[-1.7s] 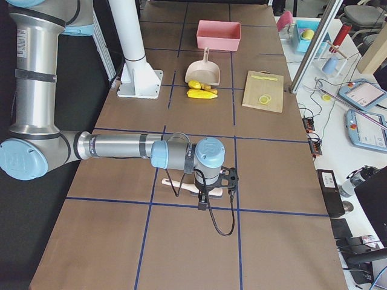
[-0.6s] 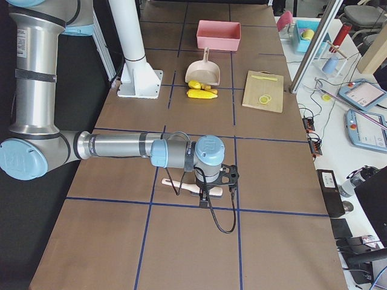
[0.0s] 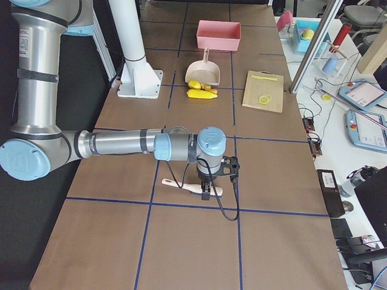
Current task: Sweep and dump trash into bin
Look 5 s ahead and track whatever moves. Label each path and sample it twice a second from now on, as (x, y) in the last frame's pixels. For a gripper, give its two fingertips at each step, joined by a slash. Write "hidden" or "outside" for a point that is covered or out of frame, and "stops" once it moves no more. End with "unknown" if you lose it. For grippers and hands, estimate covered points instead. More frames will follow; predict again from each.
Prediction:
beige hand brush with dark bristles: (195, 188) (195, 188) (195, 188) (195, 188) (195, 188) (195, 188) (195, 188) (195, 188) (195, 186) (197, 174) (199, 162)
robot's left gripper: outside (223, 6)/(218, 7) (230, 14)/(222, 16) (227, 29)/(216, 31) (221, 39)/(209, 40) (220, 44)/(207, 44) (218, 47)/(206, 48) (217, 49)/(204, 49) (214, 51)/(201, 51) (212, 50)/(199, 49) (209, 54)/(197, 53)
robot's right gripper: (206, 175)/(205, 196) (203, 155)/(204, 174) (197, 150)/(198, 168) (191, 157)/(187, 175) (183, 164)/(179, 181) (177, 168)/(172, 185) (174, 175)/(170, 192) (175, 176)/(170, 191) (175, 178)/(172, 189) (176, 176)/(175, 180) (178, 159)/(178, 164)

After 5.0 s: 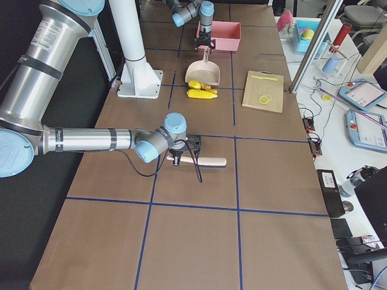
beige hand brush with dark bristles: (199, 162) (199, 148) (199, 134) (199, 120) (198, 110) (195, 104) (193, 98) (191, 96) (189, 95) (189, 93) (190, 92)
robot's left gripper: (209, 54)/(197, 53) (210, 55)/(198, 54) (209, 57)/(198, 56) (209, 58)/(198, 57) (208, 59)/(201, 58) (207, 59)/(203, 59) (207, 59)/(203, 59) (207, 59)/(203, 59) (209, 59)/(204, 59) stops
robot's right gripper: (178, 158)/(178, 163) (181, 140)/(181, 144) (178, 127)/(178, 131) (177, 118)/(177, 122) (179, 108)/(179, 112) (176, 102)/(176, 106) (175, 96)/(175, 99) (172, 93)/(172, 96) (171, 91)/(171, 95) (172, 91)/(171, 94) (172, 88)/(172, 92)

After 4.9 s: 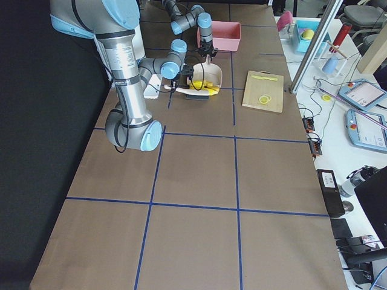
beige hand brush with dark bristles: (189, 92) (190, 89) (192, 86) (195, 82) (200, 79) (202, 79) (203, 85) (207, 90) (212, 95) (213, 98) (213, 102)
beige dustpan: (205, 74) (205, 75) (205, 76) (205, 76) (205, 75) (208, 73) (217, 63) (223, 47) (230, 29) (229, 20) (227, 11)
yellow toy corn cob: (204, 91) (203, 86) (202, 81) (201, 80) (201, 81) (204, 78) (211, 69) (218, 51) (224, 32) (223, 22) (222, 13)
yellow oval toy food: (197, 84) (197, 80) (198, 76) (199, 74) (199, 74) (202, 71) (208, 63) (214, 46) (219, 28) (219, 18) (218, 9)
orange-yellow toy ginger root: (212, 86) (213, 85) (215, 84) (215, 83) (215, 83) (217, 81) (225, 71) (231, 53) (237, 33) (235, 23) (233, 14)
robot's left gripper: (210, 61)/(206, 61) (210, 61)/(206, 61) (210, 63)/(205, 63) (209, 63)/(205, 63) (210, 63)/(205, 63) (209, 63)/(205, 63) (214, 55)/(209, 55) (220, 37)/(216, 38) (221, 22)/(217, 23) (220, 7)/(216, 9) (220, 1)/(216, 2)
robot's right gripper: (172, 89)/(172, 92) (174, 86)/(173, 89) (175, 82)/(175, 86) (177, 80)/(177, 83) (182, 75)/(181, 78) (184, 74)/(183, 77) (183, 80)/(182, 84) (186, 84)/(185, 88) (192, 90)/(191, 93) (192, 97)/(191, 100) (192, 98)/(191, 102)

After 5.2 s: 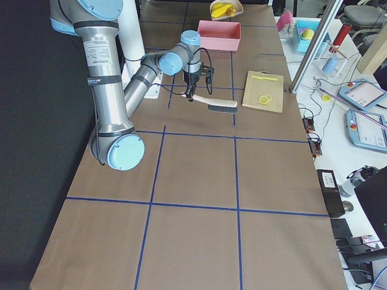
beige hand brush with dark bristles: (213, 103) (212, 108) (212, 109) (213, 103) (213, 103) (213, 103) (212, 107) (211, 115) (208, 127) (203, 139) (200, 151)
beige dustpan: (226, 8) (224, 8) (222, 8) (221, 9) (222, 11) (225, 13) (220, 31) (211, 52) (204, 64) (204, 66) (204, 68)
yellow oval toy food: (218, 6) (217, 5) (214, 8) (208, 23) (204, 35) (202, 35) (202, 36) (202, 36) hidden hidden hidden
orange-yellow toy ginger root: (232, 11) (226, 14) (223, 16) hidden hidden hidden hidden hidden hidden hidden hidden
robot's left gripper: outside outside outside outside outside outside (226, 16)/(221, 17) (214, 41)/(210, 41) (207, 52)/(203, 52) (207, 55)/(202, 54) (206, 55)/(202, 55)
robot's right gripper: (192, 98)/(191, 102) (192, 98)/(191, 102) (192, 98)/(191, 101) (192, 98)/(191, 101) (192, 98)/(191, 101) (192, 98)/(191, 101) (192, 99)/(191, 102) (189, 111)/(188, 114) (186, 123)/(185, 126) (182, 133)/(181, 137) (176, 145)/(175, 149)

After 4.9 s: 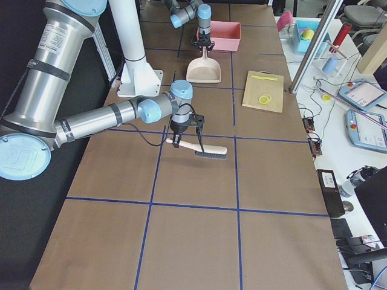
beige hand brush with dark bristles: (200, 149) (198, 158) (197, 164) (198, 166) (199, 167) (197, 167) stops
robot's left gripper: (206, 55)/(202, 55) (206, 56)/(201, 56) (207, 56)/(200, 56) (215, 49)/(203, 50) (225, 36)/(212, 38) (228, 30)/(215, 31) (228, 28)/(216, 30) (232, 19)/(219, 21) (231, 2)/(220, 6) outside outside
robot's right gripper: (178, 143)/(177, 147) (175, 152)/(174, 156) (176, 158)/(175, 162) (176, 159)/(175, 163) (178, 162)/(177, 167) (177, 162)/(177, 167) (176, 163)/(176, 168) (178, 156)/(177, 170) (187, 155)/(184, 172) (188, 165)/(185, 184) (191, 178)/(190, 198)

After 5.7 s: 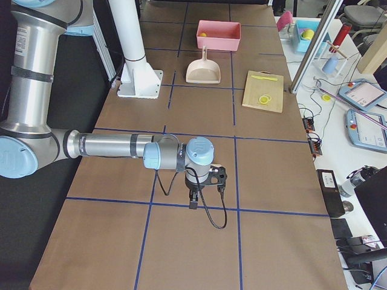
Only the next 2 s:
robot's right gripper: (194, 185)/(193, 205) (196, 185)/(194, 206) (197, 184)/(195, 205) (198, 180)/(197, 200) (200, 177)/(200, 198)

